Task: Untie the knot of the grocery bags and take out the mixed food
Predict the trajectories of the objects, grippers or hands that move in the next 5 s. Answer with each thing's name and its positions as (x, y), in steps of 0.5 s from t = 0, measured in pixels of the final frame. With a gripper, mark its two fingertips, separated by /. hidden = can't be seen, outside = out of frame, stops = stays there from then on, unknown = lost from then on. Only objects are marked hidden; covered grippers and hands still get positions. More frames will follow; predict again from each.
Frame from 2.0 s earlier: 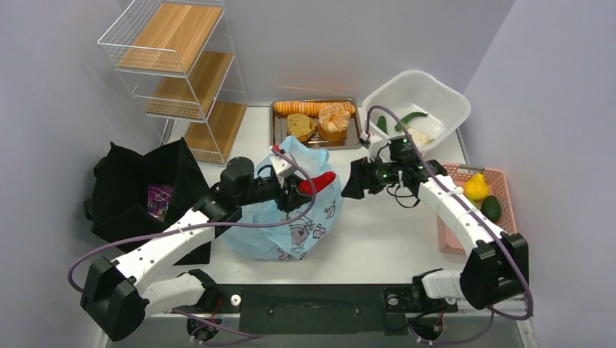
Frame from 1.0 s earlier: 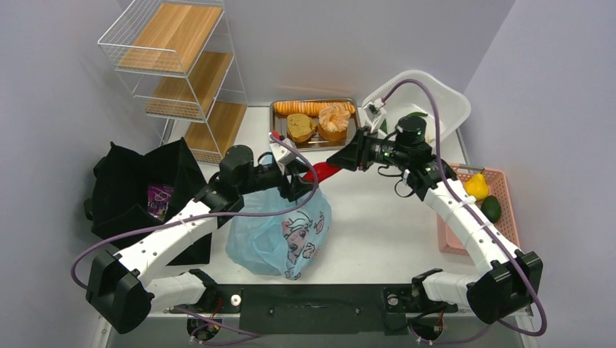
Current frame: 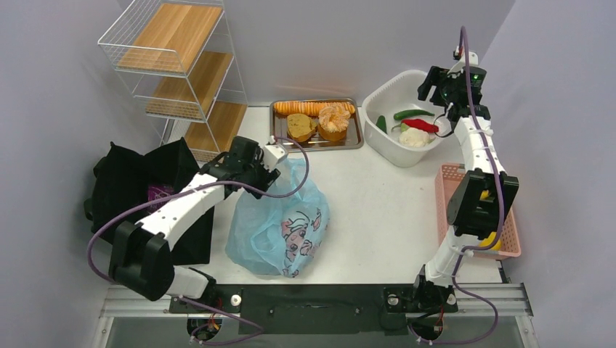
light blue plastic bag: (279, 222) (329, 211) (371, 193) stops
black fabric tote bag: (151, 200) (151, 200) (151, 200) (151, 200) (185, 203) (207, 204) (221, 203) (238, 202) (243, 198) (250, 204) (255, 213)
purple snack packet: (160, 201) (160, 201) hidden (160, 201) hidden hidden hidden (252, 195) (251, 190) (260, 191) (268, 195)
robot's left gripper: (257, 179)/(266, 189) (338, 172)/(339, 173) (260, 116)/(279, 129) (162, 159)/(194, 165) (232, 196)/(233, 197) (279, 235)/(279, 237) (280, 234)/(279, 237) (264, 199)/(268, 218) (234, 181)/(239, 192) (269, 214)/(268, 234) (246, 225)/(245, 249)
robot's right gripper: (420, 89)/(442, 93) (422, 75)/(448, 74) (382, 85)/(405, 81) (355, 106)/(377, 97) (340, 127)/(359, 114) (305, 161)/(320, 142) (255, 181)/(271, 161) (270, 170)/(271, 168) (278, 156)/(279, 154) (274, 143)/(276, 141) (275, 162)/(276, 159)

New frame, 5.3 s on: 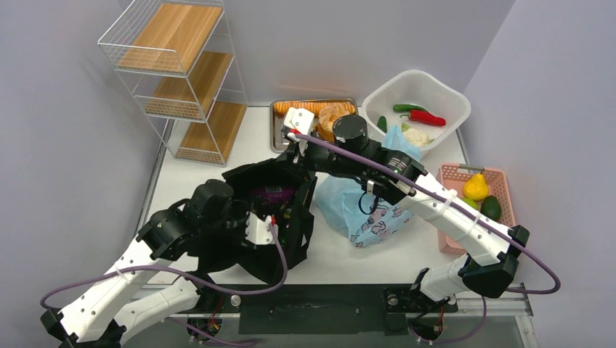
black fabric tote bag: (259, 219) (263, 212) (268, 203) (272, 202) stops
purple snack packet: (273, 197) hidden hidden hidden (283, 174) (290, 148) (298, 122) (312, 102) (318, 100) stops
robot's left gripper: (256, 203)/(255, 227) (266, 179)/(268, 202) (272, 197)/(272, 204) (266, 209)/(266, 211) (271, 168)/(272, 170) (277, 132)/(279, 134) (266, 94)/(282, 111) (299, 130)/(302, 159) (322, 130)/(316, 149) (316, 120)/(314, 137) (311, 118)/(309, 131)
robot's right gripper: (273, 163)/(274, 160) (274, 165)/(275, 162) (274, 173)/(275, 170) (294, 153)/(295, 151) (298, 141)/(315, 125) (299, 133)/(313, 118) (300, 121)/(301, 120) (322, 96)/(323, 98) (321, 102)/(323, 104) stops

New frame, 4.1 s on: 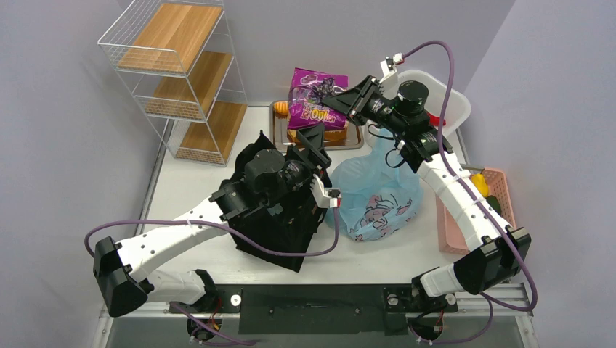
purple snack packet: (319, 100) (319, 102) (319, 104) (309, 94) (249, 66) (229, 51) (218, 51) (216, 58) stops
robot's left gripper: (323, 125)/(318, 143) (314, 116)/(311, 134) (311, 120)/(310, 123) (311, 93)/(311, 97) (255, 65)/(256, 68) (232, 45)/(233, 48) (214, 47)/(215, 50) (220, 50)/(229, 68) (233, 65)/(238, 76) (241, 64)/(253, 83) (235, 76)/(258, 92)
robot's right gripper: (323, 101)/(324, 103) (322, 104)/(323, 106) (322, 105)/(323, 108) (345, 85)/(354, 98) (361, 77)/(372, 90) (360, 81)/(371, 95) (361, 82)/(371, 96) (361, 84)/(371, 98) (360, 85)/(370, 99) (347, 99)/(362, 106) (299, 154)/(321, 126)

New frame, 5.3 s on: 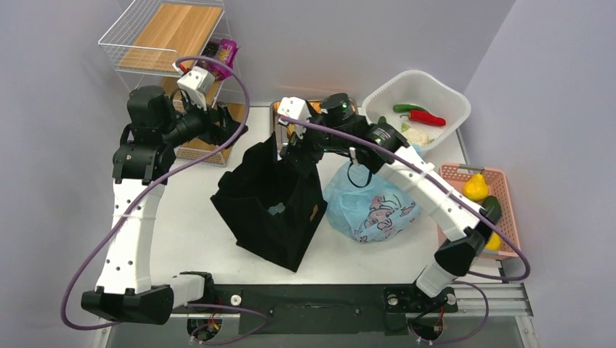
black fabric tote bag: (271, 203) (274, 202) (280, 201) (280, 203) (277, 209) (274, 212) (275, 205) (277, 198) (282, 192) (287, 185) (294, 182)
robot's left gripper: (225, 115)/(247, 126) (230, 163)/(250, 170) (240, 190)/(241, 191) (234, 228)/(236, 232) (234, 192)/(250, 209) (228, 187)/(248, 207) (248, 177)/(255, 200) (277, 188)/(284, 197) (267, 200)/(274, 212) (276, 202)/(294, 217) (279, 213)/(299, 226)
robot's right gripper: (284, 165)/(298, 133) (296, 163)/(298, 157) (300, 145)/(301, 143) (301, 192)/(302, 189) (298, 149)/(299, 147) (289, 157)/(290, 154) (290, 144)/(292, 142) (297, 142)/(299, 140) (303, 140)/(305, 139) (306, 146)/(308, 145) (321, 148)/(323, 148)

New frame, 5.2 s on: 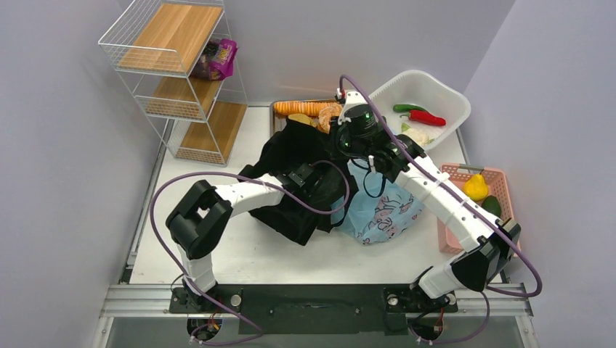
black fabric tote bag: (297, 182) (292, 186) (290, 188) (288, 191) (285, 193) (283, 194) (280, 195) (280, 195) (280, 195) (273, 187) (250, 168)
green glass bottle: hidden hidden hidden (292, 162) (289, 146) (288, 136) (288, 127) (323, 138) (359, 149) (360, 181) (330, 205)
robot's left gripper: (282, 214)/(297, 224) (276, 207)/(292, 219) (282, 187)/(297, 203) (276, 175)/(292, 192) (269, 155)/(288, 171) (272, 144)/(292, 160) (271, 133)/(290, 151) (267, 140)/(285, 160) (260, 136)/(278, 157) (247, 136)/(248, 137) (218, 104)/(239, 116)
robot's right gripper: (323, 147)/(326, 146) (322, 143)/(324, 143) (311, 137)/(323, 137) (307, 119)/(323, 123) (301, 119)/(316, 125) (295, 115)/(299, 116) (297, 100)/(302, 101) (339, 71)/(345, 73) (376, 97)/(385, 96) (352, 163)/(359, 158) (318, 183)/(324, 177)

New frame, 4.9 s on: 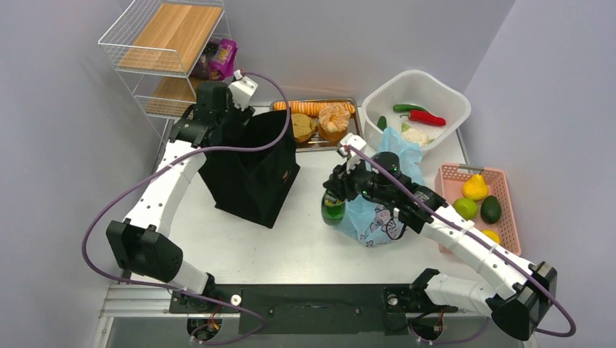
green glass bottle: (333, 206) (317, 204) (317, 205) (317, 205) (317, 205) (317, 205) (317, 205) (323, 199) (318, 121) (268, 77) (203, 52)
robot's left gripper: (217, 112)/(236, 125) (226, 93)/(248, 110) (251, 134)/(266, 152) (294, 170)/(297, 191) (312, 184)/(317, 200) (311, 177)/(320, 194) (320, 184)/(325, 194) (326, 186)/(330, 193) (329, 103)/(335, 110) outside outside
robot's right gripper: (325, 183)/(331, 177) (308, 187)/(314, 181) (303, 194)/(316, 179) (336, 156)/(362, 140) (375, 156)/(403, 151) (371, 159)/(399, 154) (370, 162)/(397, 156) (368, 162)/(395, 157) (366, 163)/(392, 157) (364, 163)/(391, 157) (357, 166)/(383, 159)

